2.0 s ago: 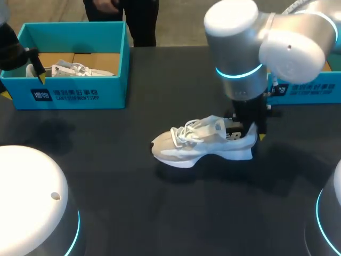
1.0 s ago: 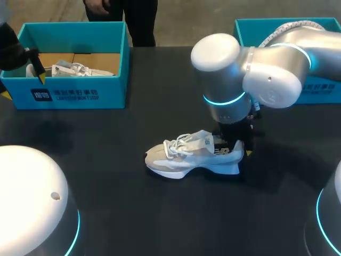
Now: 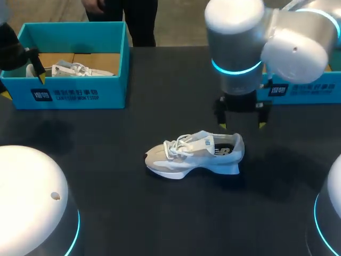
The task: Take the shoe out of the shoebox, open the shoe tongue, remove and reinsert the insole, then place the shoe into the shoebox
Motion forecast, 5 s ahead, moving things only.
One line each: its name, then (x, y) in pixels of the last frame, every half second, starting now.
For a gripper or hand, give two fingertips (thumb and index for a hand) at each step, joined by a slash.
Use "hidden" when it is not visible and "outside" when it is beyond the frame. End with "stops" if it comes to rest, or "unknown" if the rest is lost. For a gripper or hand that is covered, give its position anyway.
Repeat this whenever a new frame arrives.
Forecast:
white and beige sneaker: (194, 155) (194, 155) (194, 155) (194, 155) (194, 155) (194, 155) (194, 155) (194, 156) (194, 158) (193, 163) (193, 165)
hand on the left: (104, 5)/(102, 13) (103, 5)/(102, 12) (104, 6)/(102, 13) (110, 6)/(108, 14) (124, 12)/(122, 21) (144, 23)/(142, 34) (165, 30)/(163, 40) (170, 50)/(165, 62) (169, 118)/(156, 142) (179, 118)/(169, 138) (183, 69)/(179, 79)
hand on the right: outside outside outside outside outside (176, 9)/(178, 14) (181, 24)/(183, 31) (186, 43)/(192, 49) (205, 101)/(227, 116) (205, 108)/(230, 127) (196, 41)/(207, 51)
robot's right gripper: (229, 128)/(257, 127) (236, 105)/(267, 98) (250, 86)/(274, 70) (263, 81)/(273, 57) (267, 82)/(274, 58) (290, 94)/(285, 70) (304, 109)/(295, 84) (314, 122)/(306, 98) (319, 127)/(311, 102) (319, 127)/(311, 102) (316, 131)/(307, 106)

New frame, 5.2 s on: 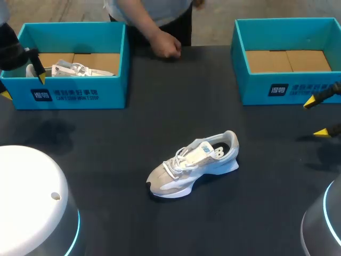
hand on the left: (180, 49)/(178, 57) (165, 15)/(163, 20) outside outside outside outside outside outside outside outside outside
robot's right gripper: (314, 134)/(305, 109) (308, 144)/(301, 120) (304, 153)/(300, 128) (304, 154)/(300, 129) (304, 154)/(300, 129) (292, 152)/(287, 128) (276, 150)/(268, 127) (263, 150)/(252, 128) (251, 153)/(239, 132) (246, 158)/(233, 137) (237, 164)/(224, 143)

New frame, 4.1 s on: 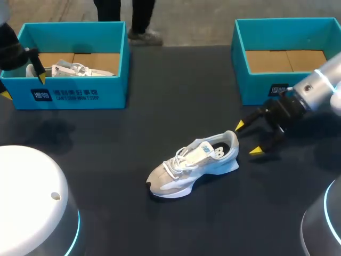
white and beige sneaker: (193, 165) (193, 165) (193, 165) (193, 165) (192, 164) (194, 160) (193, 159) (191, 159) stops
robot's right gripper: (250, 153)/(237, 133) (244, 158)/(231, 138) (236, 165)/(223, 145) (231, 166)/(218, 146) (226, 167)/(215, 147) (229, 165)/(221, 145) (229, 167)/(226, 147) (225, 170)/(223, 149) (223, 171)/(221, 150) stops

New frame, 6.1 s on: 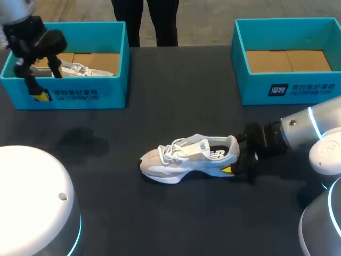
robot's left gripper: (59, 79)/(47, 100) (84, 90)/(90, 110) (117, 102)/(136, 118) (142, 114)/(160, 131) (159, 123)/(175, 141) (160, 122)/(177, 141) (160, 123)/(181, 138) (162, 134)/(191, 140) (176, 139)/(205, 142) (184, 140)/(214, 143) (184, 143)/(213, 147)

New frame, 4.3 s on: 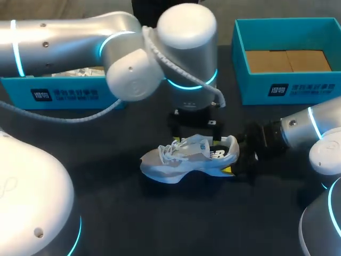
hand on the left: outside outside (160, 13)/(155, 19) (166, 12)/(161, 19) (172, 12)/(167, 18) (172, 13)/(169, 19) outside outside outside outside outside
hand on the right: outside outside (220, 15)/(221, 22) (223, 13)/(224, 20) (225, 11)/(226, 18) (224, 13)/(226, 18) outside outside outside outside outside
robot's left gripper: (182, 139)/(212, 141) (185, 142)/(214, 145) (185, 146)/(213, 150) (180, 151)/(207, 154) (173, 148)/(200, 151) (177, 147)/(193, 148) (185, 147)/(187, 147) (173, 149)/(174, 149) (151, 156)/(163, 154) (140, 165)/(155, 163) (136, 167)/(158, 163)

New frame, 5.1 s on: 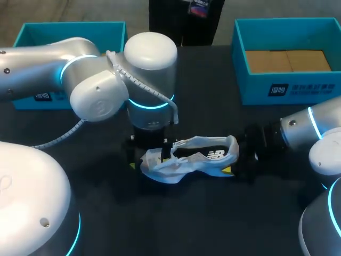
robot's left gripper: (136, 165)/(160, 162) (145, 148)/(174, 146) (164, 127)/(192, 133) (182, 119)/(188, 124) (199, 124)/(199, 125) (205, 130)/(204, 130) (204, 133)/(204, 134) (208, 150)/(208, 151) (210, 156)/(210, 156) (212, 153)/(210, 162) (212, 155)/(210, 165)

